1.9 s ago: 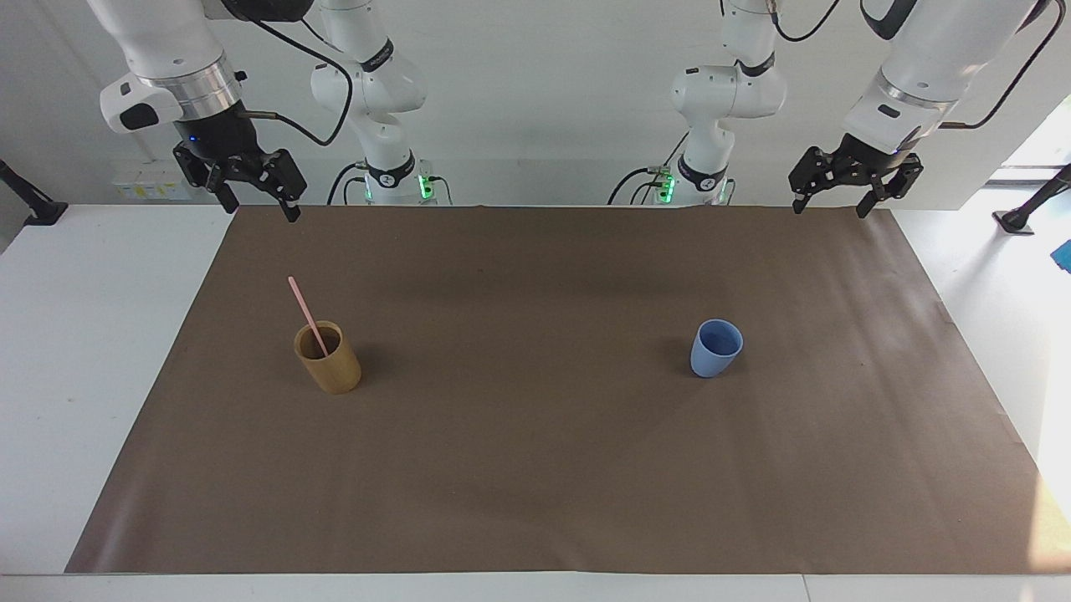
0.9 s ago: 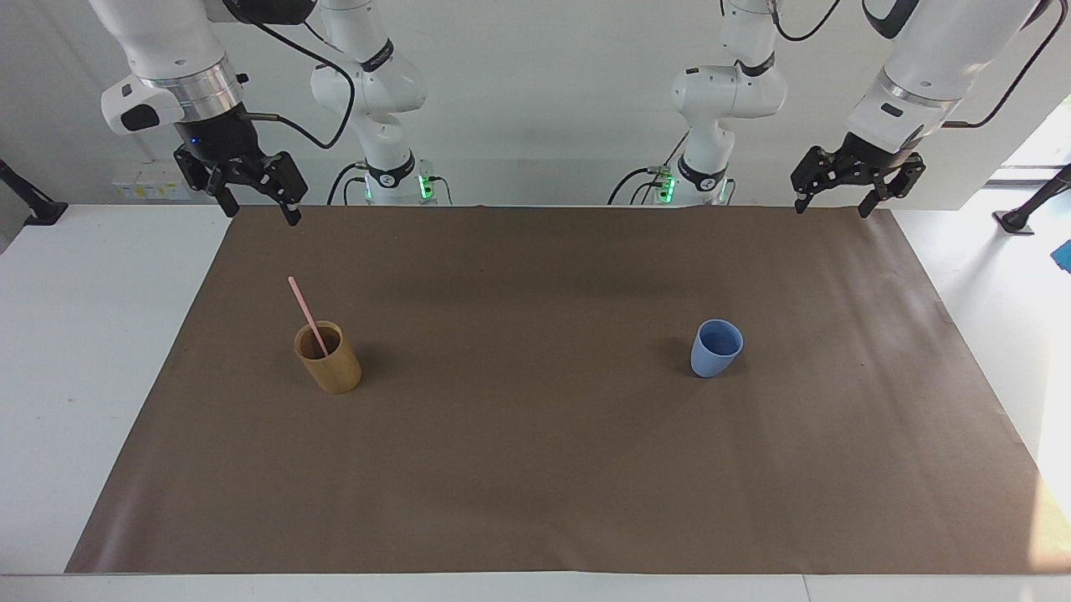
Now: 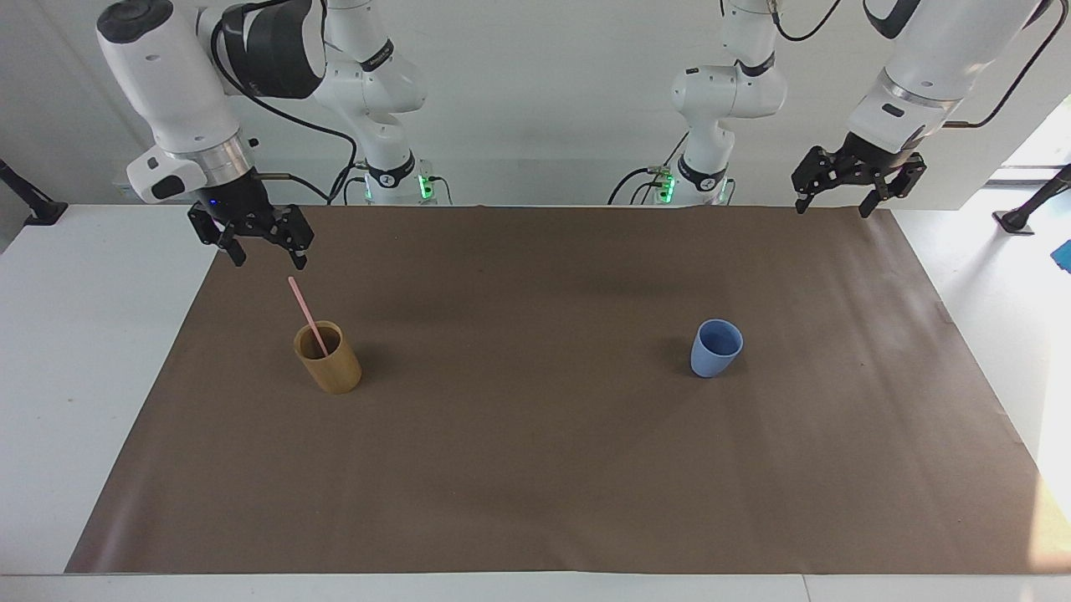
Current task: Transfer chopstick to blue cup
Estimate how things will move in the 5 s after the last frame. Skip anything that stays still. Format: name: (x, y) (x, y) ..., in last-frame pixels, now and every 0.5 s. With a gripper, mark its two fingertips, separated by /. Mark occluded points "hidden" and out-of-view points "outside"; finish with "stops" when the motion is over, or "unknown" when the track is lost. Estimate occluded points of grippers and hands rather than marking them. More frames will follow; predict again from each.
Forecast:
pink chopstick: (315, 329) (315, 329) (315, 329) (315, 329) (315, 329) (315, 329) (311, 326) (307, 304) (301, 261) (324, 241) (416, 238)
blue cup: (716, 348) (716, 348) (716, 348) (716, 348) (716, 348) (714, 348) (691, 343) (614, 330) (547, 323) stops
robot's left gripper: (804, 209)/(863, 212) (803, 209)/(862, 212) (794, 244)/(852, 248) (761, 306)/(811, 308) (720, 339)/(766, 339) (726, 349)/(741, 349) (732, 349)/(735, 349) (627, 324)/(630, 324) (565, 324)/(567, 324) (554, 323)/(562, 324) (591, 315)/(641, 314)
robot's right gripper: (243, 262)/(300, 265) (267, 294)/(319, 292) (285, 297)/(326, 294) (299, 307)/(301, 307) (296, 309)/(299, 309) (289, 309)/(313, 304) (304, 294)/(308, 292) (295, 278)/(298, 278) (294, 223)/(297, 222) (319, 204)/(321, 204) (423, 199)/(425, 200)

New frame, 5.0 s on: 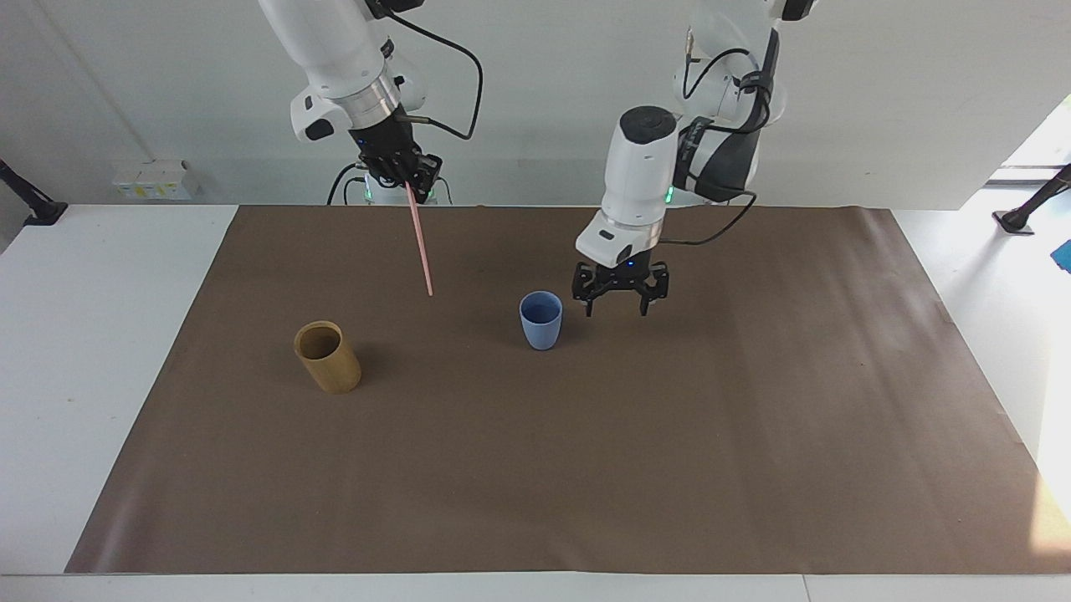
pink chopstick: (418, 237) (500, 247) (543, 265) (544, 285) (536, 291) stops
robot's left gripper: (594, 314)/(644, 313) (711, 274)/(767, 273) (788, 252)/(846, 255) (811, 197)/(874, 201) stops
robot's right gripper: (425, 199)/(427, 199) (515, 203)/(518, 204) (547, 231)/(550, 231) (546, 256)/(551, 257) (510, 263)/(545, 268) (387, 265)/(440, 267) (322, 230)/(378, 234) (314, 214)/(372, 219) (286, 200)/(343, 205) stops

